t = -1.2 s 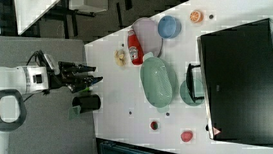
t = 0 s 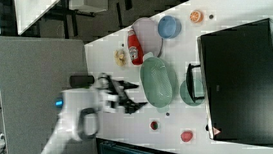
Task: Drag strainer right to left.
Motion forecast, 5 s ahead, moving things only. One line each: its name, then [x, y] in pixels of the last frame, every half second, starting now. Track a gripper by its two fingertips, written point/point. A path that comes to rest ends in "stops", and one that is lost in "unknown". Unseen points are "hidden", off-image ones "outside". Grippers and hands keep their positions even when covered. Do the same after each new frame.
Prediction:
green oval strainer: [157, 82] [152, 77] [147, 74] [143, 72] [142, 73] [140, 74] [138, 75] [134, 76] [130, 78] [124, 78] [117, 77]
red ketchup bottle: [135, 48] [135, 48] [135, 47] [135, 46] [135, 45] [134, 44] [135, 43] stops
black robot gripper: [139, 86]/[148, 103] [157, 83]/[161, 100] [159, 82]/[163, 98] [154, 82]/[160, 97] [149, 83]/[153, 99] [143, 84]/[147, 100] [136, 85]/[140, 101] [129, 85]/[132, 101] [123, 86]/[123, 102] [118, 87]/[119, 101] [115, 88]/[115, 101]

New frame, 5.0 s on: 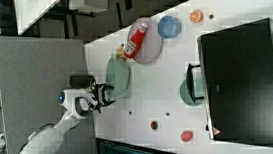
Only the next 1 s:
black robot gripper: [114, 88]/[115, 101] [112, 90]/[113, 104] [111, 92]/[112, 106]

